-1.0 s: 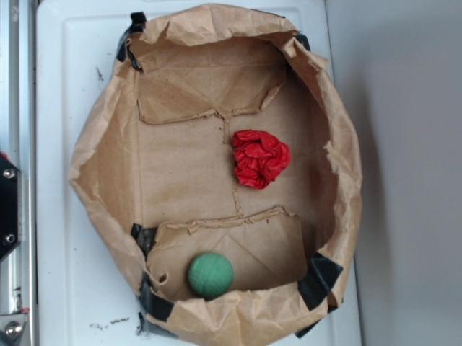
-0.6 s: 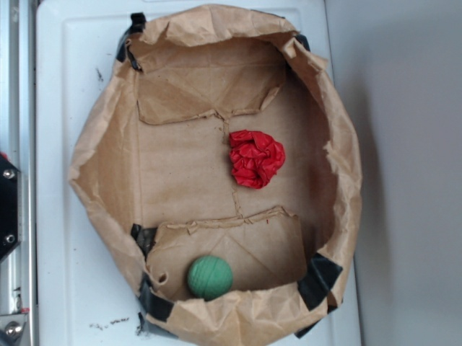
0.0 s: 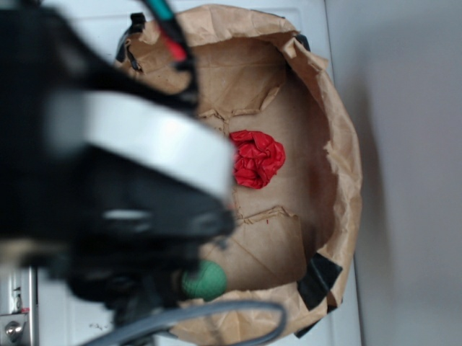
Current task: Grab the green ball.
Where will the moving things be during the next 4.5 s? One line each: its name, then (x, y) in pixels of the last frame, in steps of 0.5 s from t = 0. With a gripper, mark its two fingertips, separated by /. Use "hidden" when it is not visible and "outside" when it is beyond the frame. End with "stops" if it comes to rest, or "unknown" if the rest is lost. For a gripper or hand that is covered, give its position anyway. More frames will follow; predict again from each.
robot's right gripper: (134, 180)/(137, 291) (231, 170)/(242, 275) (206, 140)/(244, 217) (185, 178)/(238, 235) (198, 185)/(245, 244) (211, 196)/(257, 248) (196, 221)/(245, 269) (195, 252)/(242, 303) (186, 268)/(223, 311) (193, 267)/(219, 303)

